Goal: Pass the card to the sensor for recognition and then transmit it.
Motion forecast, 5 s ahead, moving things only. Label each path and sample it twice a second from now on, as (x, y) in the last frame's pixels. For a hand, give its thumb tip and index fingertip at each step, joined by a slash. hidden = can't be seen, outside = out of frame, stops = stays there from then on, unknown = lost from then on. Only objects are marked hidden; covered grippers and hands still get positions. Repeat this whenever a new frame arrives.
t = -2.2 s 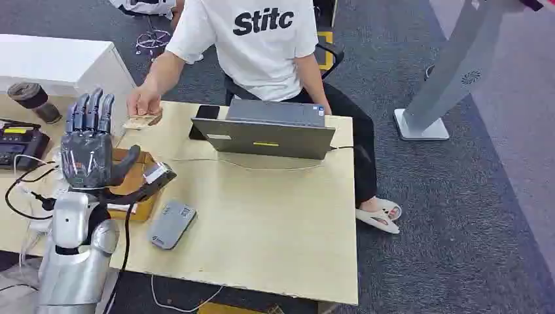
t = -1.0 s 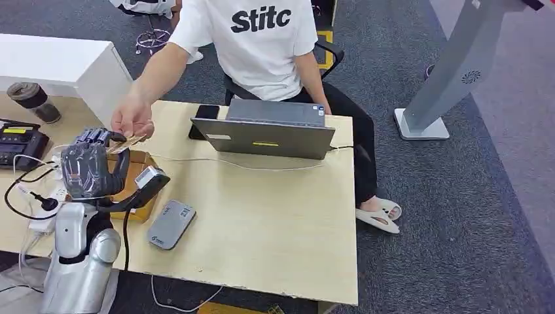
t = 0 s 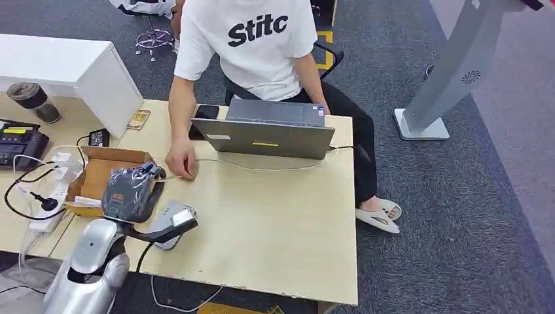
gold patterned card: (163, 179) (160, 203) (157, 226) (152, 234) (148, 233) (148, 229) (149, 217) (152, 200) (136, 160) (129, 112) (136, 108)
robot hand: (160, 184)/(163, 173) (156, 207)/(160, 197) (152, 231)/(157, 220) (147, 237)/(152, 227) (142, 237)/(146, 227) (141, 233)/(146, 224) (144, 222)/(149, 212) (145, 205)/(151, 194) (128, 166)/(132, 155) (91, 139)/(75, 103) (75, 147)/(48, 94)
human hand on the left: (193, 173)/(190, 180) (193, 173)/(191, 180) (194, 173)/(192, 180) (194, 173)/(193, 180) (194, 173)/(193, 180) (194, 173)/(193, 180) (194, 173)/(193, 180) (170, 177)/(161, 181) (138, 152)/(126, 152) (128, 108)/(121, 112) (138, 104)/(133, 106)

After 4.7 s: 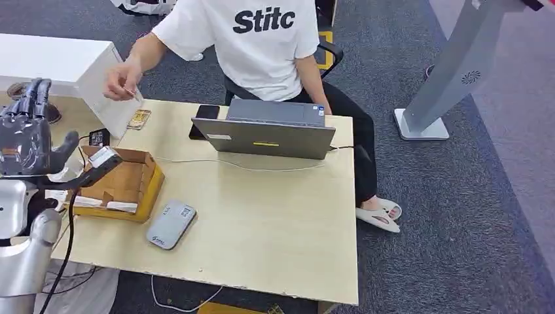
gold patterned card: (132, 94) (139, 118) stops
robot hand: (74, 134)/(46, 82) (75, 156)/(49, 102) (88, 186)/(69, 131) (96, 211)/(84, 155) (91, 214)/(91, 162) (108, 211)/(114, 162) (116, 210)/(130, 166) (110, 207)/(126, 165) (109, 206)/(121, 171) (112, 205)/(115, 195) (111, 203)/(113, 192)
human hand on the left: (130, 91)/(126, 98) (144, 113)/(137, 112) (143, 120)/(135, 123) (143, 126)/(132, 131) (152, 124)/(140, 127) (172, 121)/(163, 125) (132, 148)/(110, 154) stops

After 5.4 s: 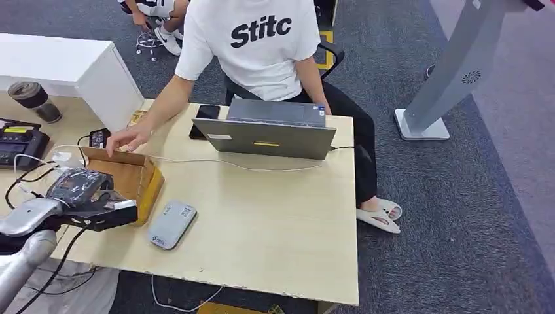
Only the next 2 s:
white card: (117, 203) (119, 154) (115, 114) (126, 113) (136, 111)
robot hand: (110, 201)/(111, 190) (121, 157)/(122, 147) (109, 119)/(112, 111) (109, 129)/(97, 96) (109, 139)/(83, 80)
human hand on the left: (127, 150)/(110, 156) (129, 148)/(111, 149) (113, 101)/(114, 114) (125, 105)/(123, 109) (137, 108)/(132, 105)

